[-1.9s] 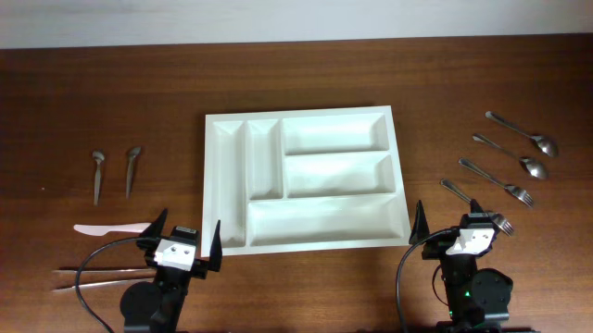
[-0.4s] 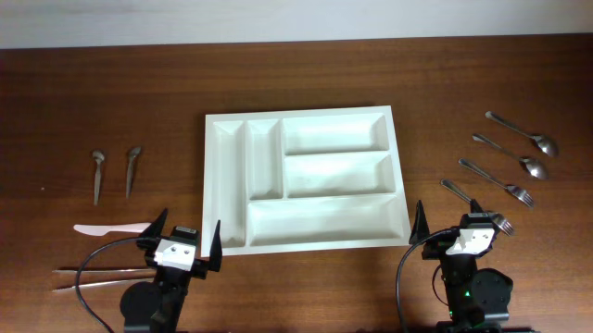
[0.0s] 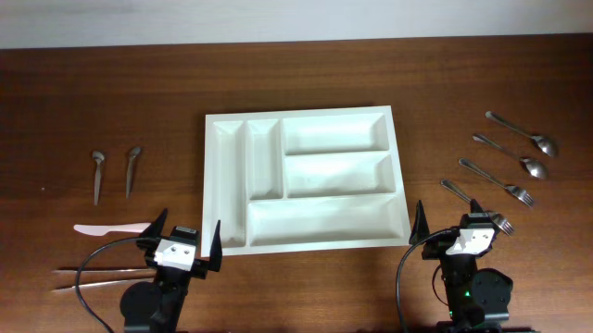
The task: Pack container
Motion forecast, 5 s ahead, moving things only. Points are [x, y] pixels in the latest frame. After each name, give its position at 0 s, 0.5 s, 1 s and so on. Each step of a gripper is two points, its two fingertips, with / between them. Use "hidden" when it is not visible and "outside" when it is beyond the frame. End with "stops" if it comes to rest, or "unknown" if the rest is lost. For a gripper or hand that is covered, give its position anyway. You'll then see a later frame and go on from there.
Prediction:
robot's right gripper: [420, 203]/[470, 202] [420, 203]/[470, 202] [420, 203]/[469, 202] [412, 203]/[456, 201] [465, 169]/[522, 181] [463, 153]/[506, 184] [515, 178]/[519, 224] [492, 190]/[486, 226] [511, 185]/[503, 222] [502, 193]/[499, 236] [494, 196]/[487, 237]

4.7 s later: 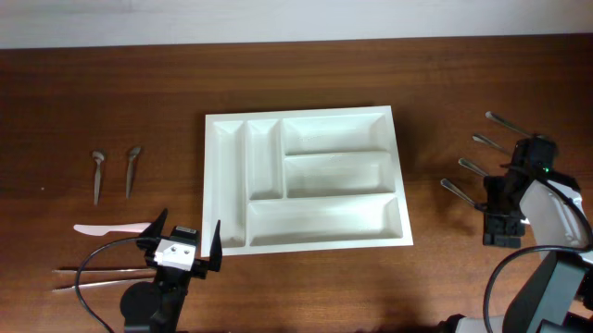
metal fork: [477, 207] [477, 207] [477, 207] [477, 207] [477, 207] [477, 207] [477, 207] [475, 210] [476, 207] [489, 187] [474, 157]
robot's right gripper: [493, 199]/[493, 242] [492, 196]/[481, 235] [487, 193]/[470, 229] [484, 195]/[468, 230] [482, 200]/[466, 235] [482, 206]/[464, 240] [484, 208]/[467, 240] [480, 211]/[470, 229] [477, 214]/[475, 219] [487, 199]/[487, 199] [488, 158]/[488, 159]

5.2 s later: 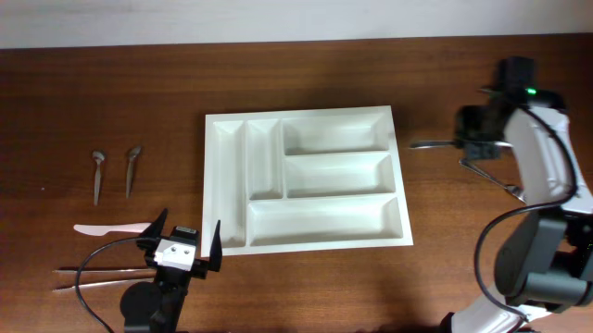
metal fork: [460, 144] [401, 159] [371, 163] [346, 169] [337, 173] stops
robot's right gripper: [455, 144]/[455, 144] [398, 161]/[398, 161] [353, 166]/[353, 167] [351, 169]/[352, 172] [350, 160]/[355, 176] [436, 102]/[442, 144] [498, 133]/[495, 174] [511, 155]/[500, 190] [506, 167]/[497, 200] [500, 166]/[491, 199] [494, 168]/[486, 201]

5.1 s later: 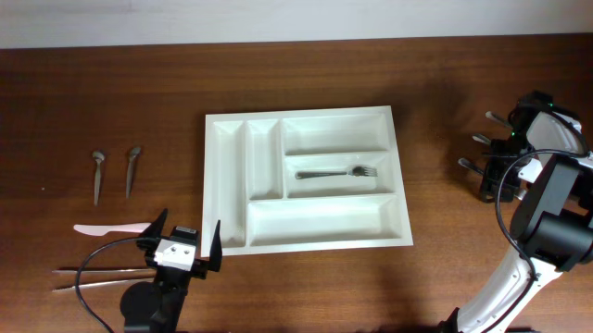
metal fork: [497, 182] [497, 182] [497, 182] [496, 182] [495, 183] [485, 179] [440, 173] [395, 167] [359, 162] [344, 175] [342, 181]
robot's right gripper: [494, 168]/[486, 201] [495, 166]/[486, 199] [495, 164]/[486, 198] [493, 170]/[488, 193] [490, 183]/[490, 183] [488, 170]/[488, 170] [417, 153]/[417, 154] [360, 165]/[361, 166] [354, 162]/[355, 165] [349, 159]/[351, 166] [362, 140]/[373, 172]

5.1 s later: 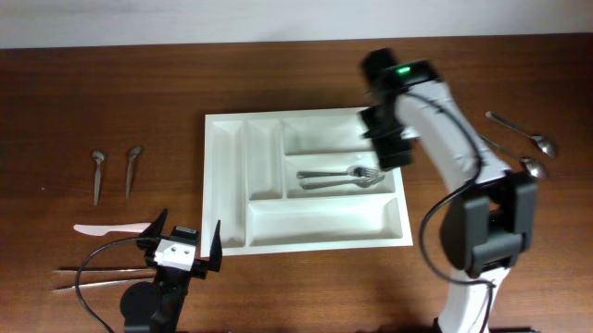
robot's right gripper: [382, 131]/[395, 168] [530, 132]/[522, 171] [542, 112]/[536, 154] [520, 121]/[517, 159] [522, 129]/[514, 166] [517, 137]/[510, 172] [518, 140]/[509, 175] [517, 142]/[509, 176] [517, 144]/[509, 179] [513, 149]/[506, 182] [512, 149]/[505, 182]

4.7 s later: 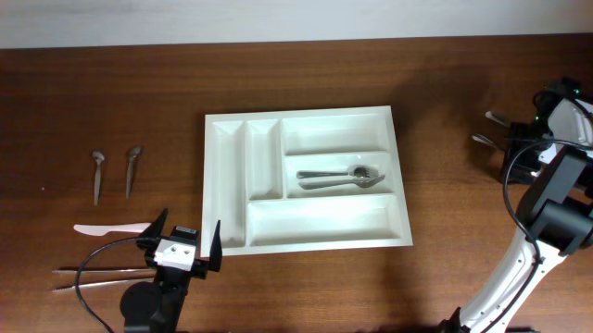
large metal spoon: [511, 156] [509, 159] [508, 161] [507, 164] [512, 158] [478, 144] [428, 132] [366, 126] [338, 131] [326, 148] [326, 149]
robot's right gripper: [512, 149]/[505, 182] [510, 152]/[504, 183] [509, 160]/[506, 175] [508, 164]/[507, 170] [511, 161]/[511, 161] [512, 137]/[512, 137] [424, 134]/[424, 134] [359, 127]/[359, 127] [341, 123]/[342, 128] [350, 103]/[358, 137] [504, 111]/[498, 147]

